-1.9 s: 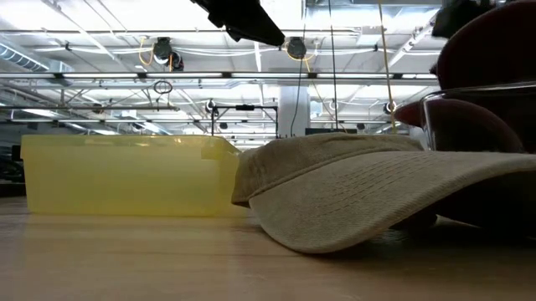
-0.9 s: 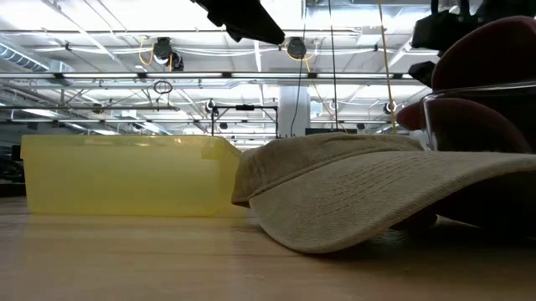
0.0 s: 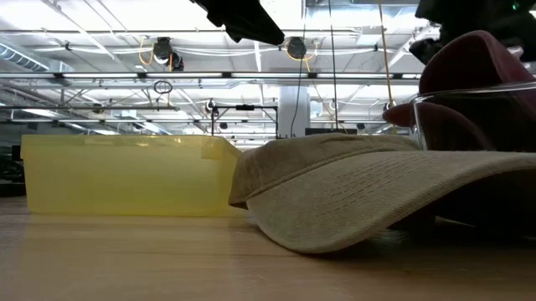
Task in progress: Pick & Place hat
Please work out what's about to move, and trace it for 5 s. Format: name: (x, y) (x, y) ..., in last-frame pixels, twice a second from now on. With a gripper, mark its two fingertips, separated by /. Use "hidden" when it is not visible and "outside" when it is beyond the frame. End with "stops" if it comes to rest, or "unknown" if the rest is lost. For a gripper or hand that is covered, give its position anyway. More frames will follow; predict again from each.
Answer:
maroon baseball cap: (491, 110) (491, 110) (495, 116) (511, 138) stops
maroon baseball cap: (452, 150) (452, 150) (459, 148) (484, 144) stops
clear plastic bin: (484, 156) (484, 156) (490, 155) (512, 153) stops
robot's left gripper: (284, 40)/(284, 38) (288, 36)/(288, 35) (298, 52)/(297, 51) (298, 52)/(297, 51) (289, 3)/(288, 1) (235, 23)/(235, 22) (220, 55)/(219, 55) (219, 60)/(219, 59) (209, 87)/(209, 87) (189, 101)/(189, 100) (234, 111)/(234, 111)
robot's right gripper: (415, 115)/(415, 115) (402, 81)/(401, 82) (426, 89)/(418, 92) (434, 109)/(432, 109) (418, 1)/(418, 1) outside (437, 38)/(437, 38) (435, 46)/(435, 46) stops

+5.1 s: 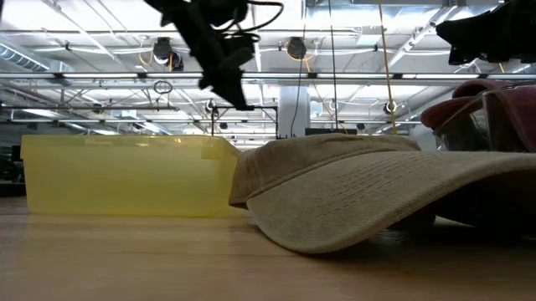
tan baseball cap: hidden hidden hidden hidden hidden hidden hidden (285, 70) (233, 75) (193, 129) (184, 158)
robot's left gripper: (247, 109)/(248, 109) (297, 120)/(302, 120) (308, 143)/(309, 145) (308, 157)/(309, 160) (309, 163)/(310, 166) (307, 165)/(307, 165) (313, 116)/(313, 116) (279, 39)/(279, 39) (232, 48)/(232, 48) (193, 107)/(193, 107) (166, 135)/(166, 135)
robot's right gripper: (435, 42)/(435, 42) (435, 44)/(435, 44) (435, 50)/(435, 50) stops

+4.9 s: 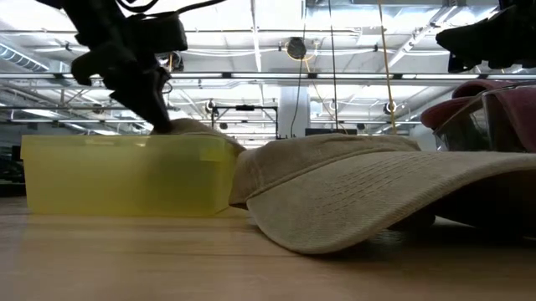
tan baseball cap: (186, 157) (178, 163) (176, 164) (176, 164) (177, 164) (178, 164) (179, 164) (179, 164) (179, 166) (172, 158) (160, 150)
yellow plastic bin: (133, 175) (120, 175) (117, 175) (117, 175) (115, 175) (112, 175) (109, 175) stops
robot's left gripper: (174, 131)/(174, 131) (159, 139)/(158, 139) (177, 105)/(172, 104) (126, 120)/(118, 115) (124, 175)/(115, 173) (160, 127)/(150, 119) (177, 110)/(174, 105) (184, 131)/(183, 127) (188, 151)/(186, 152) (185, 125)/(184, 125) (160, 117)/(159, 117)

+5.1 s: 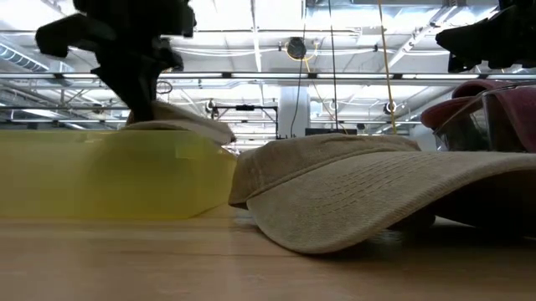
tan baseball cap: (157, 149) (106, 184) (106, 184) (106, 184) (106, 184) (109, 184) (119, 184) stops
robot's left gripper: (153, 125)/(152, 125) (125, 165)/(125, 165) (155, 138)/(140, 140) (116, 110)/(113, 113) (62, 143)/(62, 143) (66, 163)/(66, 163) (52, 150)/(52, 151) (154, 77)/(154, 77) (202, 29)/(202, 29) (188, 72)/(187, 72) (190, 68)/(189, 68)
robot's right gripper: (434, 51)/(434, 51) (434, 51)/(434, 51) (434, 51)/(434, 51) (434, 51)/(434, 51) (434, 51)/(434, 51) (434, 51)/(434, 51) (434, 51)/(434, 51) (434, 51)/(434, 51) (434, 53)/(434, 53) (421, 45)/(421, 45) (340, 5)/(340, 5)

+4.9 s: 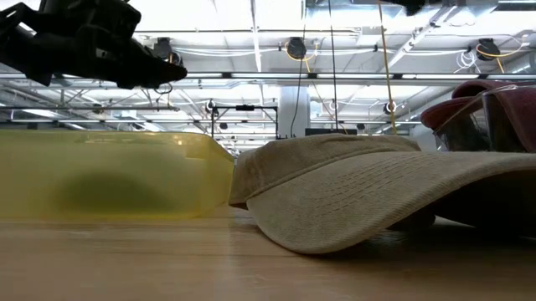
tan baseball cap: (391, 191) (391, 191) (391, 191) (391, 191) (386, 192) (367, 169) (315, 118) (231, 82) (165, 113) (138, 157) (133, 167)
robot's left gripper: (189, 69)/(189, 69) (192, 62)/(189, 61) (191, 67)/(188, 64) (191, 68)/(188, 65) (190, 71)/(188, 69) (190, 71)/(188, 69) (186, 24)/(183, 20) outside outside outside outside
robot's right gripper: (365, 8)/(365, 8) (285, 54)/(285, 54) (314, 104)/(298, 115) (359, 133)/(321, 147) (376, 192)/(337, 195) (345, 192)/(342, 192) (316, 47)/(316, 48) (244, 68)/(244, 68) (166, 85)/(166, 85) (167, 175)/(167, 175) (163, 172)/(166, 175)

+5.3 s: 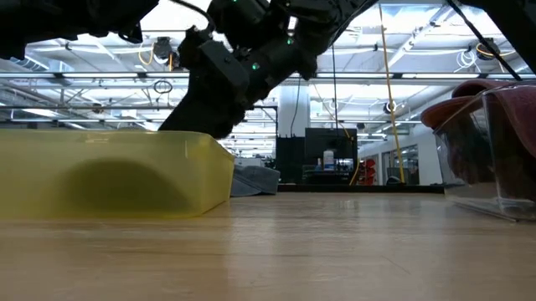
robot's left gripper: outside (160, 1)/outside (168, 22)/(164, 20) (175, 43)/(175, 42) (186, 20)/(187, 17) (204, 31)/(206, 30) (253, 89)/(256, 88) (246, 140)/(252, 139) (231, 155)/(240, 156) (229, 181)/(237, 183) (238, 172)/(238, 172)
robot's right gripper: (160, 150)/(166, 158) (191, 22)/(184, 45) outside (407, 2)/(407, 2) (425, 4)/(425, 4) (417, 7)/(417, 7) (404, 29)/(403, 30) (403, 43)/(403, 43) stops

